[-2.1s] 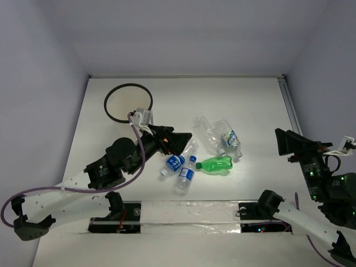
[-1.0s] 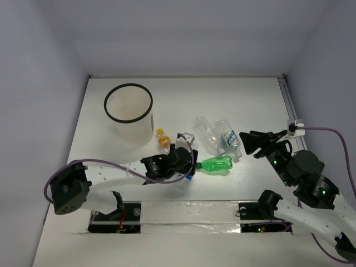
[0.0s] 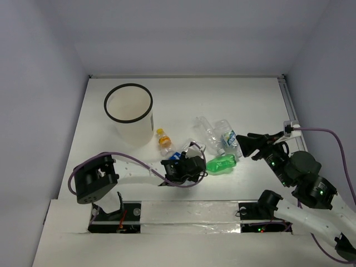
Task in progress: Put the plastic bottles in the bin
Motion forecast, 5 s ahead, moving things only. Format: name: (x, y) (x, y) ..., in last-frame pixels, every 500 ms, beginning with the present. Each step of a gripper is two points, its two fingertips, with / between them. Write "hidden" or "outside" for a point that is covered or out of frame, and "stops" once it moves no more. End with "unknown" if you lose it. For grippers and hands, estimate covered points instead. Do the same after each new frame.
small bottle with blue cap: (190, 174) (190, 156) (153, 101) (126, 80) (133, 97) hidden hidden hidden hidden hidden hidden
blue-label bottle with white cap: (180, 158) (180, 158) (180, 158) (180, 158) (180, 158) (180, 158) (180, 159) (181, 162) (185, 153) (189, 133) (167, 105)
robot's left gripper: (188, 169)/(195, 172) (192, 153)/(200, 156) (141, 90)/(151, 88) (120, 75)/(129, 71) (115, 88)/(134, 80) (123, 95)/(139, 90) (137, 120)/(150, 119) (140, 124)/(153, 125) (141, 125)/(153, 126) (130, 125)/(141, 125) (117, 126)/(126, 125)
robot's right gripper: (236, 134)/(247, 132) (222, 139)/(222, 139) (202, 143)/(208, 143) (195, 146)/(208, 145) (190, 150)/(206, 150) (184, 146)/(200, 147) (184, 142)/(200, 146) (187, 141)/(200, 145) (192, 133)/(205, 136) (198, 109)/(212, 110) (158, 63)/(174, 61)

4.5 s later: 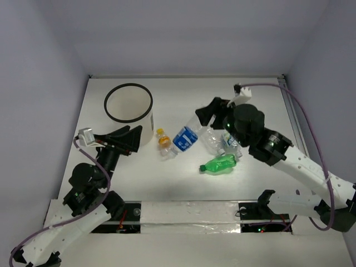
blue-label bottle with white cap: (189, 133) (167, 105) (148, 87) (140, 106) (135, 111) (135, 114) (135, 114) (135, 114) (135, 114) (135, 114) hidden
orange-label bottle with yellow cap: (165, 144) (165, 144) (165, 144) (165, 144) (165, 144) (165, 144) (165, 144) hidden (176, 135) (135, 89) hidden
robot's left gripper: (130, 125)/(141, 125) (117, 126)/(126, 125) (117, 127)/(127, 126) (117, 126)/(127, 125) (143, 124)/(144, 124) (156, 137)/(170, 136) (155, 143)/(172, 141) (161, 142)/(173, 141) (170, 135)/(179, 134) (135, 88)/(145, 84) (122, 90)/(132, 85)
robot's right gripper: (198, 108)/(212, 110) (158, 63)/(174, 61) (144, 62)/(161, 56) (129, 88)/(146, 76) (151, 81)/(155, 79) (203, 112)/(203, 112) (207, 135)/(209, 134) (207, 146)/(213, 144) (206, 155)/(217, 154) (202, 148)/(213, 146) (202, 144)/(213, 142)

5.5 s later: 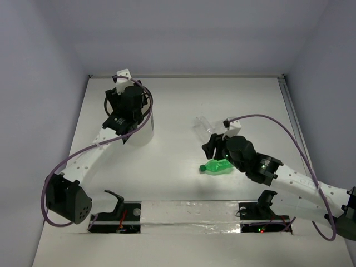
clear unlabeled bottle: (210, 136) (210, 136) (210, 136) (210, 135) (210, 134) (197, 89) (155, 73) (128, 85) (122, 99) (120, 108) (120, 108)
robot's left gripper: (118, 99)/(134, 94) (127, 94)/(144, 89) (160, 125)/(164, 126) (162, 141)/(166, 142) (168, 147)/(172, 148) (170, 149)/(175, 150) (137, 122)/(140, 124) (131, 124)/(135, 124) (141, 122)/(146, 123) (188, 132)/(196, 136) (222, 148)/(232, 164)
robot's right gripper: (203, 144)/(214, 142) (206, 138)/(211, 137) (194, 119)/(210, 115) (196, 126)/(211, 121) (196, 122)/(206, 118) (187, 67)/(198, 66) (149, 44)/(156, 43) (123, 66)/(135, 63) (131, 69)/(145, 65) (228, 84)/(229, 84) (248, 106)/(252, 107)

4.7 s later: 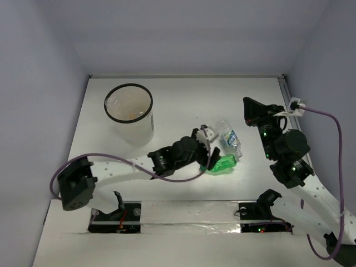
green bottle: (219, 164) (219, 164) (219, 164) (211, 160) (185, 136) (161, 111) (140, 86) (129, 76) hidden (128, 102) (128, 102)
clear bottle with blue-green label: (229, 139) (229, 139) (229, 139) (229, 139) (229, 139) (228, 139) (224, 134) (216, 124) (210, 117) (180, 100) (148, 85)
robot's left gripper: (207, 144)/(218, 155) (225, 152)/(233, 169) (223, 155)/(228, 166) (214, 152)/(219, 160) (187, 128)/(195, 134) (159, 103)/(168, 105) (126, 76)/(136, 73) (123, 72)/(133, 69) (116, 77)/(133, 72) (113, 66)/(136, 61) (85, 95)/(105, 95)
robot's right gripper: (244, 96)/(246, 96) (246, 109)/(252, 110) (238, 112)/(245, 113) (225, 113)/(238, 115) (217, 115)/(234, 115) (217, 130)/(232, 129) (212, 127)/(224, 126) (207, 108)/(218, 104) (204, 109)/(213, 103) (180, 95)/(187, 88) (140, 69)/(148, 63)

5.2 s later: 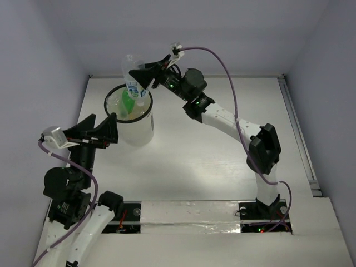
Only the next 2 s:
clear bottle with blue-green label: (135, 80) (131, 97) (132, 101) (136, 106) (136, 106)
robot's left gripper: (96, 112)/(115, 111) (95, 125)/(114, 123) (98, 124)/(116, 122) (103, 123)/(121, 120) (107, 124)/(124, 123)
robot's right gripper: (130, 70)/(139, 64) (125, 95)/(135, 88) (131, 95)/(141, 89) (141, 96)/(150, 89) (237, 104)/(239, 102)

